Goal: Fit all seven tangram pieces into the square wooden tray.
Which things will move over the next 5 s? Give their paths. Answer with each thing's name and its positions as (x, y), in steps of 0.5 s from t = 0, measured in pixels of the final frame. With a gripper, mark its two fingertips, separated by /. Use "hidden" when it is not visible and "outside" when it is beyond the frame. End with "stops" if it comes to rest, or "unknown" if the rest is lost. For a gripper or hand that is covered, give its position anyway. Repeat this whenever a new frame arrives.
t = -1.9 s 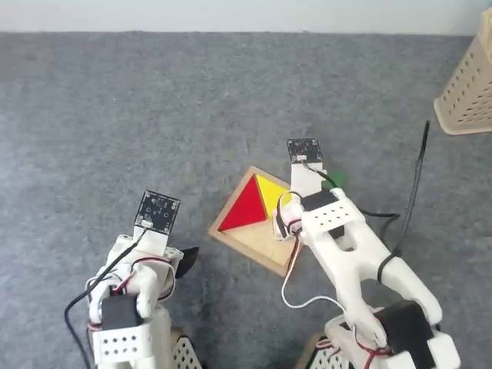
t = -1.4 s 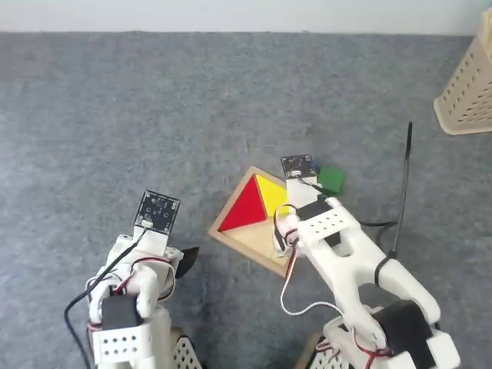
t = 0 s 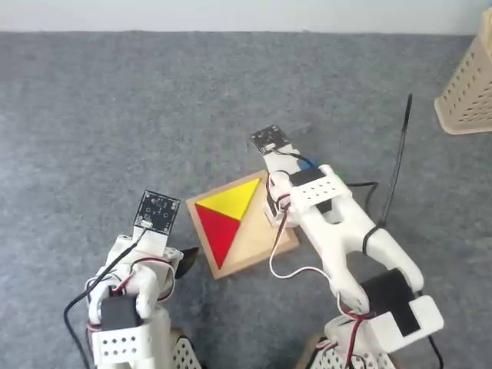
orange parallelogram: (323, 235) (323, 235) (323, 235) (315, 226) (307, 217) (297, 209) (278, 206) (265, 204) stops
right gripper: (287, 204)/(294, 201) (312, 195)/(325, 192) (317, 214)/(340, 208) (309, 214)/(329, 207) (300, 213)/(319, 206) (289, 212)/(307, 205) (269, 209)/(287, 201) (257, 206)/(276, 197) (260, 201)/(279, 192) (267, 195)/(286, 187) (274, 189)/(293, 181)

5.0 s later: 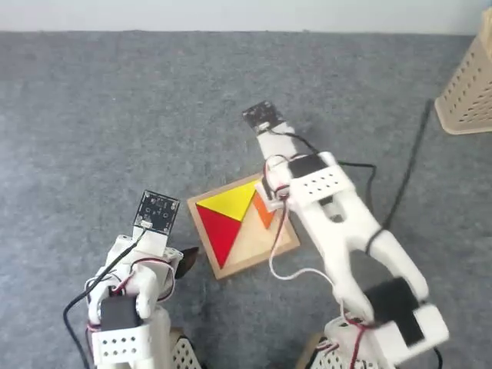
right gripper: (274, 189)/(293, 181) (309, 186)/(329, 180) (326, 188)/(346, 183) (331, 194)/(351, 189) (325, 210)/(345, 203) (325, 207)/(344, 200) (319, 197)/(338, 188) (318, 206)/(335, 195) (316, 211)/(332, 199) (315, 210)/(329, 198) (315, 207)/(327, 197)

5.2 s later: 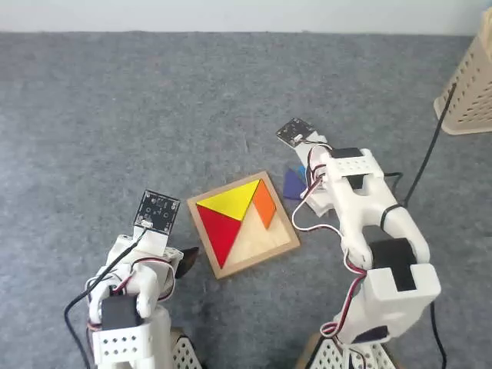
right gripper: (316, 204)/(327, 194) (306, 191)/(317, 182) (246, 215)/(255, 203) (243, 216)/(253, 204) (241, 217)/(251, 206) (250, 210)/(262, 200) (247, 211)/(259, 201) (247, 224)/(257, 215) (249, 237)/(258, 228) (255, 235)/(262, 228) (249, 239)/(256, 233)

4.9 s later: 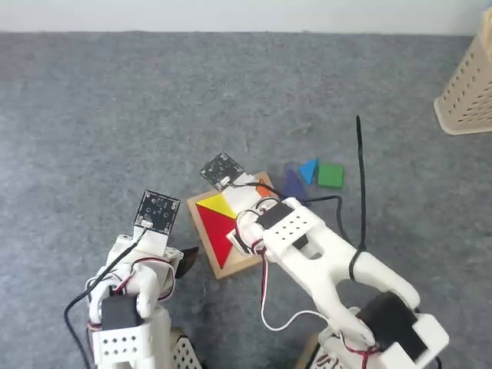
right gripper: (249, 241)/(256, 234) (248, 231)/(254, 225) (247, 240)/(253, 233) (248, 243)/(254, 236) (256, 243)/(262, 236) (261, 242)/(267, 236) (254, 232)/(260, 225) (250, 231)/(256, 224) (250, 245)/(255, 237) (250, 245)/(256, 238) (259, 240)/(266, 230)

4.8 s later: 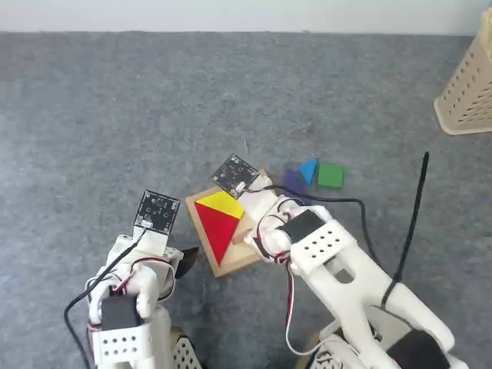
right gripper: (262, 236)/(269, 228) (254, 247)/(262, 234) (248, 247)/(255, 231) (247, 244)/(251, 228) (245, 240)/(252, 228) (255, 234)/(264, 224) (245, 246)/(254, 237) (246, 256)/(253, 246) (252, 248)/(260, 239) (252, 240)/(262, 233) (248, 239)/(260, 235)

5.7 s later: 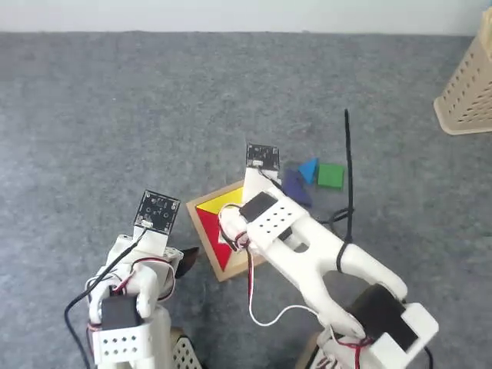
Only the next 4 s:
small tan triangle: hidden hidden hidden hidden (256, 240) (271, 227) (267, 218) stops
right gripper: (241, 237)/(256, 238) (243, 235)/(258, 237) (243, 235)/(258, 238) (240, 237)/(255, 239) (250, 229)/(264, 228) (262, 212)/(275, 207) (253, 205)/(266, 198) stops

